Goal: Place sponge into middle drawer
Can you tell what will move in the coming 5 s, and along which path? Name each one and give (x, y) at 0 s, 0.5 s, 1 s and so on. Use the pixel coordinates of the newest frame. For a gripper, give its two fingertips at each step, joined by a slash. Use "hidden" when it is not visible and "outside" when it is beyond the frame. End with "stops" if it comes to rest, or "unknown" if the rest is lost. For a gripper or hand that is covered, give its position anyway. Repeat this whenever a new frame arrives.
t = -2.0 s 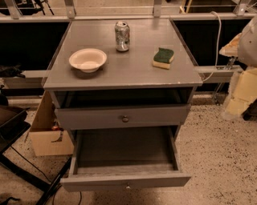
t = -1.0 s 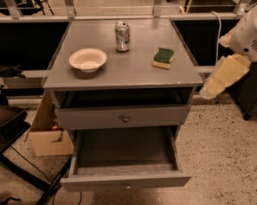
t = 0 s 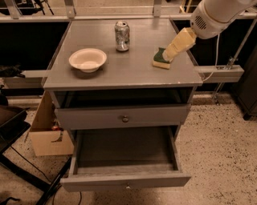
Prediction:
green and yellow sponge: (163, 58) (163, 58) (163, 58) (163, 58) (163, 58) (163, 58) (163, 58) (164, 58) (167, 58) (170, 58) (185, 50)
robot gripper: (166, 57)/(205, 29) (163, 54)/(205, 31) (155, 44)/(201, 32) (150, 43)/(196, 38) (151, 46)/(195, 47) (149, 51)/(189, 55) (149, 58)/(182, 61) (152, 60)/(179, 61) (157, 59)/(177, 60) (160, 59)/(179, 59) (175, 52)/(195, 51)

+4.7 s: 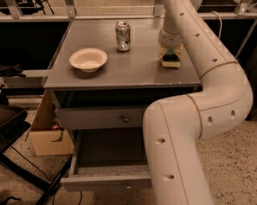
green and yellow sponge: (171, 58) (192, 46) (214, 42) (236, 43) (238, 59) (228, 85) (219, 101) (210, 112) (192, 125) (169, 138) (158, 145)
robot gripper: (161, 59)/(180, 59) (182, 48)/(202, 47) (203, 44)/(225, 42) (225, 46)/(245, 42) (228, 64)/(243, 56) (219, 90)/(228, 81) (211, 107)/(219, 98) (203, 118)/(210, 109) (186, 131)/(191, 123) (164, 144)/(169, 136) (153, 150)/(158, 143)

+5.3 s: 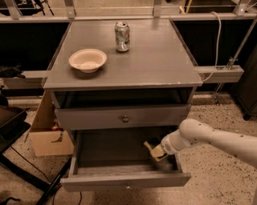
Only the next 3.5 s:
green and yellow sponge: (156, 149) (156, 152) (155, 152) (154, 154) stops
robot gripper: (152, 154)/(156, 147) (151, 156)/(156, 149) (151, 157)/(155, 149) (147, 159)/(152, 146) (144, 162)/(149, 143) (146, 163)/(151, 144) (151, 167)/(157, 147) (157, 171)/(164, 149)

